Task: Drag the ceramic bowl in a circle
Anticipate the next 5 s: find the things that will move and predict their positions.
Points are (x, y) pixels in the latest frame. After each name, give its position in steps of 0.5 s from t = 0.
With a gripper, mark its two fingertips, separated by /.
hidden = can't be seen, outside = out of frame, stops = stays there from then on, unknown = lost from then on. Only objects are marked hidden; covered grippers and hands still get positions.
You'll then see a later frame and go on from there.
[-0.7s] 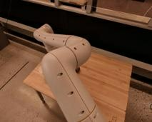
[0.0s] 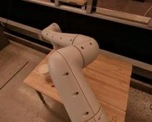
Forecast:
dark red ceramic bowl: hidden hidden (49, 56) (43, 58) hidden hidden (51, 57) (51, 57) (50, 58) (51, 57) hidden
robot's right gripper: (65, 59)/(69, 59) (66, 58)/(70, 58) (58, 59)/(62, 58) (52, 61)/(56, 60) (55, 64)/(59, 62) (63, 61)/(67, 60) (62, 59)/(66, 58) (59, 57)/(63, 57) (56, 57)/(67, 56) (55, 58)/(68, 56) (54, 56)/(67, 56)

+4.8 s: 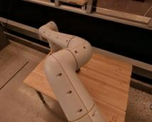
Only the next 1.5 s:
robot's right gripper: (55, 57)/(68, 56) (52, 55)/(66, 55) (50, 53)/(64, 54) (50, 53)/(64, 54)

